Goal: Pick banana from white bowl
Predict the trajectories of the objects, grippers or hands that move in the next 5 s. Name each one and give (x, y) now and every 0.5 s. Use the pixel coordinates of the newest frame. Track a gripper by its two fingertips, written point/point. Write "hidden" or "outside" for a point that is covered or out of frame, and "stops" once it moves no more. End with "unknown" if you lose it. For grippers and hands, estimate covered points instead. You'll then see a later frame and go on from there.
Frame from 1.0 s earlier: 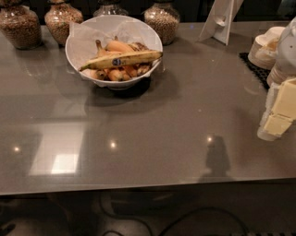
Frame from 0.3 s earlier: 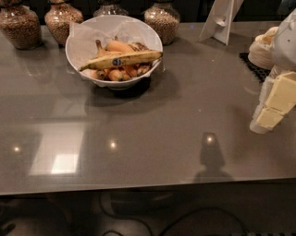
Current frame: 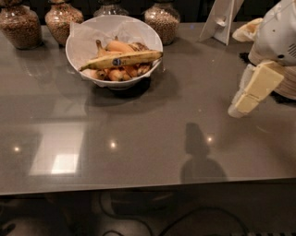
robot gripper: (234, 113)/(235, 35) (193, 83)/(199, 10) (179, 73)/(186, 1) (172, 72)/(177, 2) (159, 69)/(160, 3) (146, 65)/(148, 19) (133, 61)/(135, 35) (127, 63)/(129, 37) (122, 65)/(124, 40) (121, 68)/(120, 45) (120, 67)/(120, 48)

